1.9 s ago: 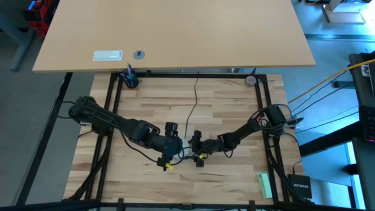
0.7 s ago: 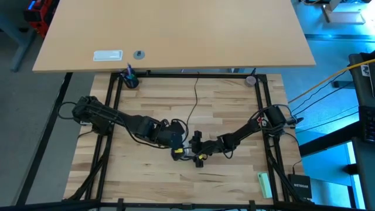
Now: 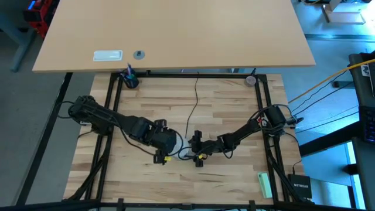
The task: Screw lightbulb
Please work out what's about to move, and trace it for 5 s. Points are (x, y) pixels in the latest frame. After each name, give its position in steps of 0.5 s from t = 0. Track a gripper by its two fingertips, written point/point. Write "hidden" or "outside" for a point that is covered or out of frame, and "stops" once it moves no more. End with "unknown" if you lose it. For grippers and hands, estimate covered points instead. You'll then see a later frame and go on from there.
white round light bulb: (180, 148) (180, 151) (178, 149) (180, 148) (183, 151) (182, 151) (178, 145) (178, 144) (180, 141) (183, 139) (183, 139)
robot's left gripper: (168, 137)/(169, 148) (170, 149)/(170, 160) (167, 159)/(167, 170) (165, 144)/(167, 154) (178, 160)/(178, 171) (166, 159)/(167, 169) (161, 152)/(164, 162) (175, 146)/(176, 155) (178, 138)/(181, 147) (184, 138)/(186, 147) (185, 137)/(187, 142)

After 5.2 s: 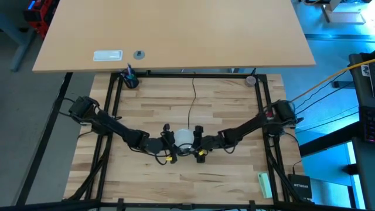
white round light bulb: (183, 139) (181, 121) (179, 114) (178, 129) (178, 146) (179, 129) (179, 130) (178, 139) (178, 148) (178, 129) (179, 118)
chrome lamp base with cord: (185, 146) (186, 129) (187, 124) (189, 140) (192, 157) (189, 137) (189, 139) (189, 149) (190, 159) (188, 141) (187, 128)
robot's left gripper: (186, 138)/(187, 144) (185, 122)/(188, 128) (184, 112)/(188, 117) (184, 114)/(188, 119) (189, 150)/(186, 158) (189, 133)/(190, 140) (182, 113)/(186, 119) (185, 120)/(188, 125) (188, 154)/(185, 161) (190, 130)/(191, 137) (184, 116)/(187, 121)
robot's right gripper: (186, 151)/(186, 140) (190, 137)/(192, 124) (183, 126)/(189, 114) (182, 124)/(185, 117) (196, 164)/(191, 158) (196, 144)/(194, 130) (180, 127)/(185, 114) (181, 131)/(182, 124) (189, 166)/(184, 160) (195, 136)/(197, 120) (181, 131)/(185, 118)

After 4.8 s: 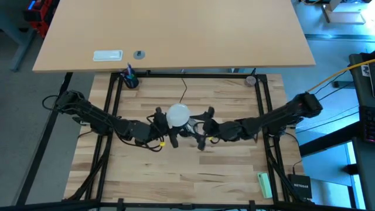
white round light bulb: (178, 115) (180, 122) (181, 129) (183, 135) (178, 114) (178, 120) (180, 132) (182, 144) (184, 137) (185, 132) (186, 127)
chrome lamp base with cord: (187, 127) (188, 132) (189, 138) (190, 144) (186, 126) (186, 131) (187, 142) (188, 153) (187, 146) (185, 141) (184, 138)
robot's left gripper: (185, 116)/(188, 122) (185, 116)/(188, 122) (188, 155)/(184, 162) (191, 134)/(191, 141) (183, 113)/(186, 117) (182, 111)/(186, 116) (190, 134)/(190, 141) (191, 145)/(189, 151) (190, 135)/(190, 142) (189, 131)/(190, 137) (189, 127)/(190, 133)
robot's right gripper: (185, 130)/(189, 117) (181, 129)/(183, 122) (193, 168)/(187, 162) (195, 146)/(193, 130) (184, 127)/(189, 116) (179, 123)/(184, 114) (183, 146)/(182, 139) (191, 156)/(186, 147) (191, 142)/(191, 127) (191, 153)/(188, 138) (194, 156)/(191, 141)

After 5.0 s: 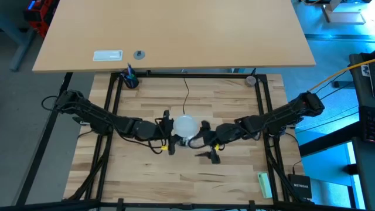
robot's left gripper: (189, 127)/(190, 133) (189, 126)/(190, 132) (191, 131)/(191, 137) (188, 125)/(190, 131) (186, 123)/(188, 129) (190, 129)/(192, 135) (182, 128)/(184, 136) (178, 131)/(180, 139) (179, 134)/(181, 142) (184, 131)/(186, 139) (183, 109)/(187, 121)
robot's right gripper: (194, 156)/(191, 141) (190, 155)/(188, 140) (191, 149)/(191, 134) (188, 157)/(187, 142) (192, 162)/(191, 147) (199, 160)/(199, 147) (199, 160)/(199, 147) (199, 159)/(199, 145) (197, 159)/(197, 146) (206, 162)/(205, 149) (206, 147)/(205, 134)

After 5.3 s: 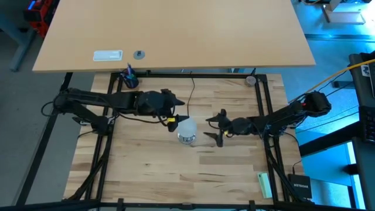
white round light bulb: (187, 128) (187, 128) (187, 128) (187, 128) (187, 128) (187, 128) (187, 128) (189, 127) (190, 125) (189, 121) (184, 112)
chrome lamp base with cord: (187, 136) (187, 136) (187, 136) (187, 136) (187, 136) (187, 136) (187, 136) (188, 136) (190, 134) (190, 132) (190, 125)
robot's left gripper: (185, 105)/(189, 117) (185, 109)/(189, 121) (182, 119)/(185, 132) (172, 123)/(175, 135) (162, 131)/(166, 141) (168, 129)/(172, 137) (177, 129)/(181, 138) (188, 127)/(191, 138) (191, 122)/(194, 132) (193, 123)/(194, 128) (188, 111)/(190, 116)

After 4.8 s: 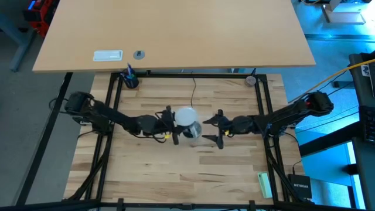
white round light bulb: (186, 117) (180, 106) (180, 111) (182, 112) (181, 115) (182, 121) (183, 127) (183, 133) (180, 123) (178, 114) (176, 106)
chrome lamp base with cord: (192, 129) (189, 120) (189, 121) (189, 121) (189, 120) (189, 124) (193, 131) (191, 140) (190, 135) (189, 130) (187, 126)
robot's left gripper: (191, 118)/(192, 123) (186, 108)/(189, 113) (186, 111)/(189, 117) (186, 112)/(189, 118) (186, 113)/(189, 119) (187, 122)/(189, 128) (189, 130)/(190, 137) (189, 126)/(191, 132) (186, 120)/(188, 125) (182, 114)/(184, 117) (181, 112)/(184, 115)
robot's right gripper: (202, 135)/(203, 123) (200, 129)/(203, 117) (200, 126)/(204, 122) (193, 125)/(196, 123) (192, 122)/(193, 121) (193, 124)/(194, 124) (198, 121)/(198, 122) (194, 118)/(196, 119) (204, 120)/(201, 114) (205, 134)/(202, 125) (195, 135)/(192, 128)

